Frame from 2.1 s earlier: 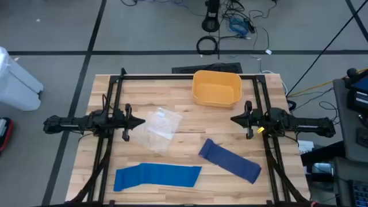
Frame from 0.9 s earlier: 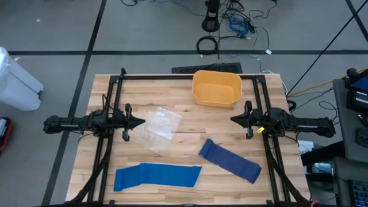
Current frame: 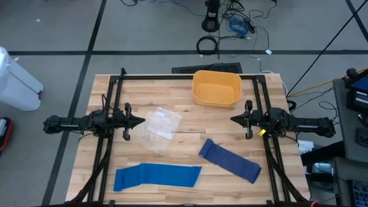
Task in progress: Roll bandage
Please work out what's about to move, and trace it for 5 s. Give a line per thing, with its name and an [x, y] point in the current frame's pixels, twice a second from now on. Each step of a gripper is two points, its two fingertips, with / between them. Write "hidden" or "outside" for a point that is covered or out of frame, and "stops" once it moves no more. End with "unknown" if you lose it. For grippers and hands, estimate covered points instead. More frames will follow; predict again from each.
robot's left gripper: [146, 121]/[146, 121] [142, 115]/[142, 115] [141, 110]/[141, 110] [144, 107]/[144, 107] [151, 115]/[151, 116] [158, 122]/[158, 125] [175, 138]/[175, 141] [188, 153]/[188, 157] [193, 155]/[193, 159] [195, 153]/[195, 162] [195, 150]/[196, 158]
robot's right gripper: [230, 118]/[230, 118] [233, 115]/[233, 115] [220, 114]/[220, 114] [214, 130]/[214, 130] [212, 142]/[212, 137] [211, 145]/[211, 140] [207, 147]/[207, 142] [207, 145]/[207, 141] [206, 144]/[207, 140] stops

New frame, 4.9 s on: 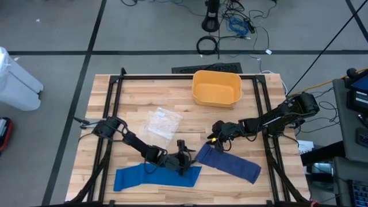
dark purple bandage: [228, 163] [228, 163] [229, 163] [229, 164] [217, 157] [203, 150] [202, 147] [202, 144] stops
robot's left gripper: [195, 151]/[195, 160] [196, 147]/[197, 155] [200, 149]/[200, 154] [200, 150]/[200, 151] [193, 138]/[193, 138] [185, 131]/[185, 131] [186, 133]/[186, 133] [188, 127]/[188, 127] [184, 119]/[184, 120] [189, 124]/[189, 125] [189, 127]/[189, 127]
robot's right gripper: [206, 142]/[207, 138] [206, 142]/[206, 138] [205, 141]/[206, 137] [204, 141]/[204, 137] [210, 142]/[209, 136] [210, 146]/[210, 139] [207, 142]/[207, 134] [202, 141]/[202, 139] [203, 150]/[203, 150] [202, 154]/[202, 153] [202, 154]/[201, 150]

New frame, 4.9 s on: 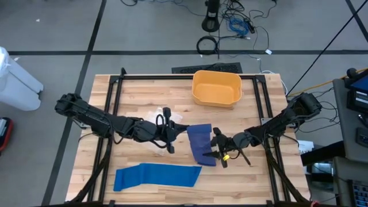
dark purple bandage: [201, 144] [200, 141] [197, 148] [198, 148] [200, 141] [201, 142] [200, 149] [201, 155] [200, 164] [200, 167] [201, 153]
robot's left gripper: [189, 127]/[189, 127] [188, 123]/[188, 123] [187, 130]/[187, 130] [187, 142]/[187, 143] [189, 149]/[189, 149] [189, 154]/[189, 154] [188, 161]/[188, 161] [188, 167]/[188, 167] [189, 170]/[189, 170] [191, 167]/[191, 167] [191, 148]/[191, 149]
robot's right gripper: [203, 155]/[201, 149] [201, 155]/[201, 155] [199, 161]/[199, 161] [203, 143]/[203, 143] [198, 127]/[198, 127] [197, 126]/[197, 125] [198, 135]/[198, 133] [203, 130]/[204, 128] [206, 133]/[204, 131] [210, 137]/[210, 135] [209, 132]/[209, 128]

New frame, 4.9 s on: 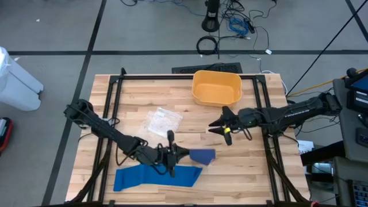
dark purple bandage: [202, 156] [196, 143] [196, 143] [195, 145] [195, 141] [196, 143] [198, 142] [199, 141] [199, 143] [199, 148] [198, 156]
robot's left gripper: [192, 151]/[192, 151] [187, 137]/[187, 138] [185, 140]/[185, 140] [186, 141]/[186, 141] [185, 130]/[185, 130] [184, 129]/[184, 129] [189, 137]/[189, 137] [187, 144]/[187, 144] [187, 152]/[187, 152] [187, 155]/[187, 156] [186, 163]/[186, 163]
robot's right gripper: [208, 130]/[209, 126] [207, 141]/[207, 136] [200, 147]/[201, 141] [195, 145]/[195, 142] [196, 154]/[196, 154] [198, 159]/[198, 159] [201, 141]/[201, 141] [198, 127]/[198, 126] [198, 127]/[198, 126] [197, 134]/[197, 134] [201, 145]/[202, 146]

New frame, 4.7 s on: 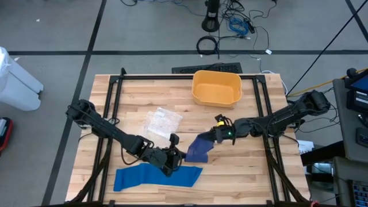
dark purple bandage: [199, 149] [197, 161] [196, 172] [197, 169] [200, 156] [203, 145] [200, 161] [197, 176] [188, 181] [192, 177] [192, 176]
robot's left gripper: [187, 156]/[187, 157] [185, 166]/[185, 166] [186, 172]/[186, 172] [187, 166]/[187, 166] [190, 155]/[190, 155] [194, 147]/[194, 148] [186, 169]/[186, 169] [188, 169]/[188, 169] [182, 174]/[182, 174] [184, 170]/[184, 170] [184, 170]/[184, 170]
robot's right gripper: [197, 136]/[198, 136] [199, 138]/[200, 140] [210, 154]/[211, 155] [204, 149]/[204, 148] [212, 152]/[210, 148] [214, 151]/[214, 145] [213, 151]/[214, 144] [205, 154]/[206, 148] [200, 165]/[198, 160] [190, 171]/[190, 171] [184, 174]/[184, 174]

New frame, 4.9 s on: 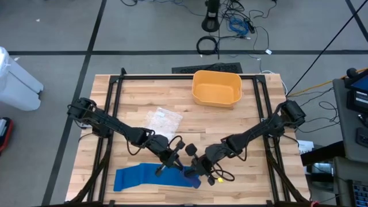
dark purple bandage: [191, 178] [194, 167] [196, 157] [198, 149] [201, 147] [202, 146] [201, 147] [201, 149] [202, 155] [202, 152] [201, 147]
robot's left gripper: [184, 170]/[184, 170] [182, 172]/[182, 172] [188, 161]/[188, 161] [192, 145]/[192, 145] [193, 144]/[193, 144] [193, 145]/[193, 145] [190, 155]/[190, 156] [189, 156]/[189, 157] [192, 155]/[192, 155] [192, 148]/[192, 148] [190, 144]/[190, 144]
robot's right gripper: [184, 175]/[184, 175] [187, 160]/[187, 160] [206, 151]/[206, 151] [210, 149]/[210, 146] [205, 148]/[205, 138] [195, 143]/[195, 142] [201, 127]/[201, 127] [202, 132]/[202, 132] [201, 148]/[201, 147] [203, 158]/[202, 148] [205, 151]/[205, 142]

